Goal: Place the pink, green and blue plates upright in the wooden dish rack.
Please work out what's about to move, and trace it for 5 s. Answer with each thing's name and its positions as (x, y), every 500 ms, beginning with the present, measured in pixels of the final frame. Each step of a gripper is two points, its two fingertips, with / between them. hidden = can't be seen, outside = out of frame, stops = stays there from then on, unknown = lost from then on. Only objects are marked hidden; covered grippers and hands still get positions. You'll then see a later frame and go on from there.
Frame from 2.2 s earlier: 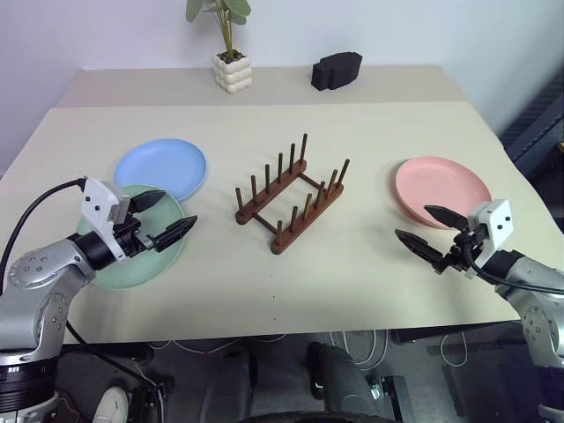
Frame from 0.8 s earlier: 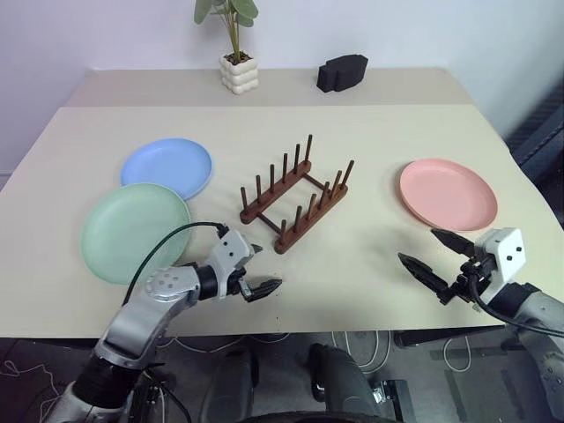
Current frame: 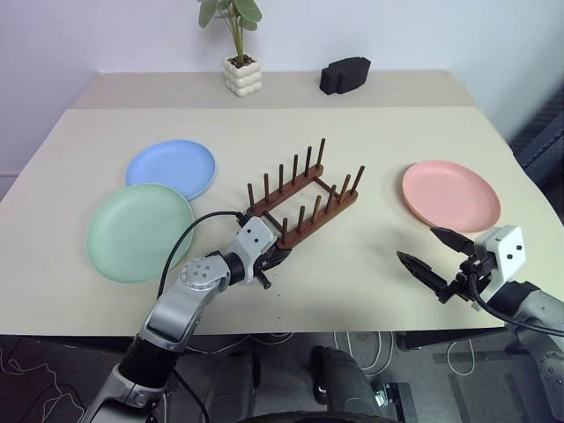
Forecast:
wooden dish rack: (304, 197) (329, 206) (348, 213) (349, 213) (350, 213) (347, 207) (345, 200) (343, 195) stops
pink plate: (451, 196) (451, 196) (451, 196) (451, 196) (451, 196) (448, 195) (446, 195) (446, 195) (442, 193) (454, 190) (476, 91)
left gripper: (273, 236)/(292, 249) (288, 234)/(298, 248) (295, 228)/(299, 245) (289, 219)/(291, 238) (286, 251)/(287, 254) (303, 250)/(304, 253) (308, 243)/(308, 245) (309, 252)/(310, 255) (316, 264)/(316, 267) (319, 273)/(320, 275) (321, 261)/(321, 264)
right gripper: (429, 228)/(397, 251) (424, 232)/(391, 254) (421, 239)/(388, 260) (418, 249)/(388, 269) (398, 264)/(395, 267) (390, 249)/(387, 252) (415, 231)/(402, 238) (460, 222)/(431, 237) (468, 208)/(435, 230) (447, 209)/(433, 221) (463, 135)/(448, 140)

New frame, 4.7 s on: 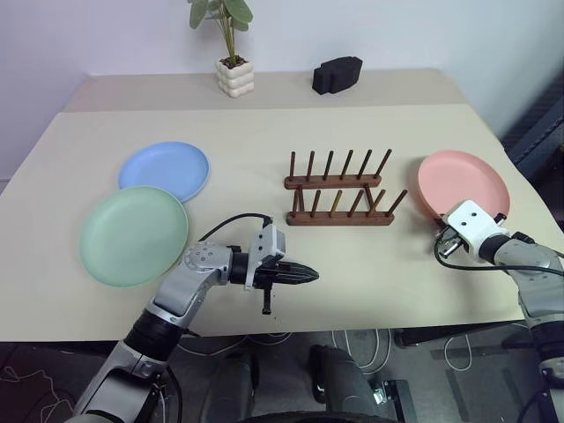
pink plate: (464, 189) (484, 26) (436, 76) (414, 116) (406, 136) (401, 146) (395, 156) (396, 160) (398, 160) (397, 160) (403, 161)
green plate: (133, 236) (133, 236) (135, 234) (136, 234) (134, 234) (131, 236) (127, 238) (128, 237) (129, 236) (127, 236) (141, 191)
left gripper: (318, 274)/(319, 277) (323, 252)/(323, 255) (326, 250)/(326, 253) (326, 249)/(326, 252) (315, 236)/(318, 242) (288, 203)/(299, 218) (260, 169)/(279, 194) (180, 155)/(213, 178) (93, 209)/(131, 215) (102, 244)/(108, 241) (93, 189)/(98, 185)
right gripper: (442, 214)/(438, 219) (476, 82)/(455, 88) (442, 94)/(434, 96) (424, 117)/(420, 118) (423, 123)/(413, 131) (433, 108)/(410, 133) (443, 94)/(407, 134) (381, 129)/(351, 180) (331, 167)/(311, 216) (310, 182)/(294, 231) (310, 181)/(293, 231)

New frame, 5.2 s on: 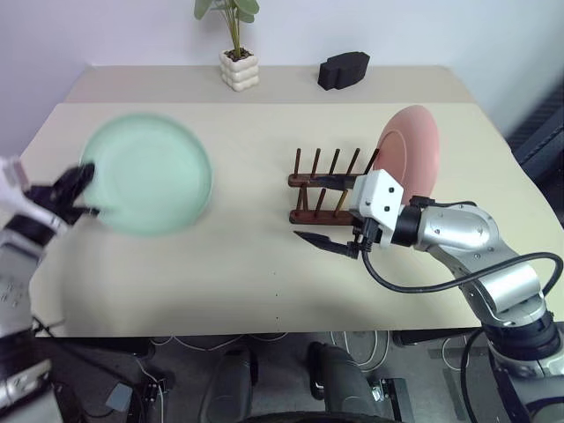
green plate: (146, 174) (219, 103) (256, 90) (263, 96) (268, 90) (300, 43) (356, 78) (357, 100) (358, 121) (360, 140) (357, 150)
left gripper: (90, 167)/(94, 163) (158, 81)/(163, 80) (195, 65)/(201, 64) (200, 64)/(219, 65) (178, 62)/(218, 66) (129, 85)/(173, 97) (233, 204)/(254, 234) (245, 210)/(265, 243) (257, 217)/(276, 251) (267, 222)/(285, 257) (262, 216)/(281, 250)
right gripper: (309, 180)/(293, 231) (289, 140)/(277, 189) (275, 133)/(270, 178) (269, 147)/(269, 174) (268, 148)/(270, 156) (289, 100)/(286, 106) (347, 100)/(343, 102) (352, 115)/(348, 117) (357, 129)/(353, 131) (362, 142)/(359, 144) (378, 130)/(360, 144)

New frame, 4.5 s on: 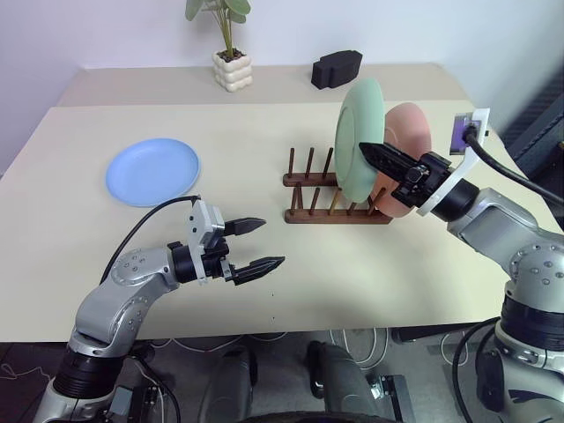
green plate: (360, 140) (357, 150) (354, 160) stops
blue plate: (152, 173) (152, 173) (152, 173) (152, 173) (152, 172) (154, 161) (176, 100) (222, 70) (267, 69) (297, 71) (294, 68)
left gripper: (267, 222)/(285, 257) (262, 216)/(281, 250) (257, 211)/(277, 243) (120, 148)/(157, 147) (98, 177)/(120, 176) (106, 163)/(111, 162) (119, 86)/(125, 85) (162, 47)/(167, 45) (204, 40)/(209, 38) (226, 33)/(241, 32) (155, 26)/(197, 23)
right gripper: (362, 142)/(359, 144) (378, 130)/(360, 144) (393, 119)/(361, 144) (321, 133)/(299, 179) (275, 155)/(264, 203) (279, 155)/(267, 200) (284, 147)/(271, 191) (294, 115)/(280, 160) (288, 120)/(279, 159) (283, 133)/(280, 155) (280, 135)/(282, 143)

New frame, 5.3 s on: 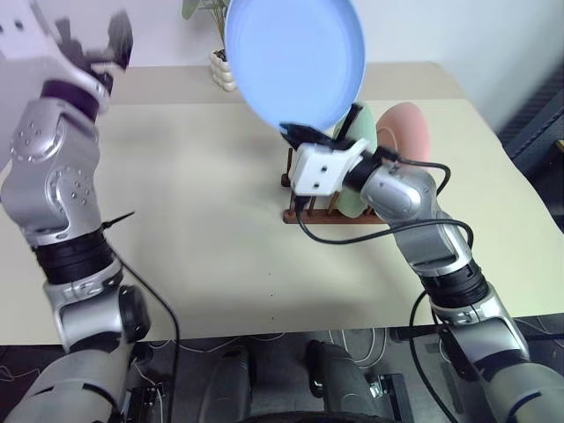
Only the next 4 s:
blue plate: (294, 56) (298, 71) (301, 85) (306, 120) (311, 137) (308, 160) (309, 160) (310, 160) (306, 160)
left gripper: (63, 17)/(123, 11) (144, 106)/(186, 116) (224, 195)/(249, 221) (241, 210)/(264, 239) (246, 199)/(270, 230) (246, 198)/(270, 229) (237, 198)/(262, 226) (228, 198)/(253, 222) (221, 200)/(247, 223)
right gripper: (280, 124)/(281, 132) (289, 109)/(288, 114) (298, 93)/(294, 95) (306, 111)/(301, 112) (315, 117)/(310, 119) (316, 111)/(307, 112) (396, 143)/(376, 149) (476, 175)/(445, 185) (507, 213)/(470, 226)

